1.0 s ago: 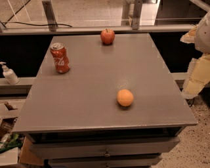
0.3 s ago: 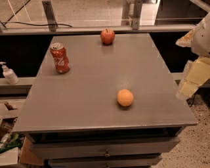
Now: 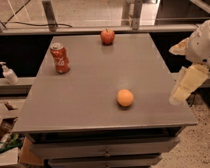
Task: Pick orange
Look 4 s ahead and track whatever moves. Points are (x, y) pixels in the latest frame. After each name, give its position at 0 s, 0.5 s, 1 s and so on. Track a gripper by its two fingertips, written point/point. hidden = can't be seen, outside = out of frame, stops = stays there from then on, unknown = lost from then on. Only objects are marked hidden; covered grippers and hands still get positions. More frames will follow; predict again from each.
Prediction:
orange: (125, 98) (125, 98) (125, 98) (125, 98) (125, 98) (126, 96) (129, 89) (135, 76) (140, 64)
robot gripper: (170, 51)/(174, 102) (155, 60)/(157, 110) (139, 68)/(139, 116) (133, 74)/(131, 118) (128, 80)/(124, 115) (124, 85)/(122, 105) (126, 81)/(123, 98) (131, 69)/(129, 85) (136, 56)/(135, 72)

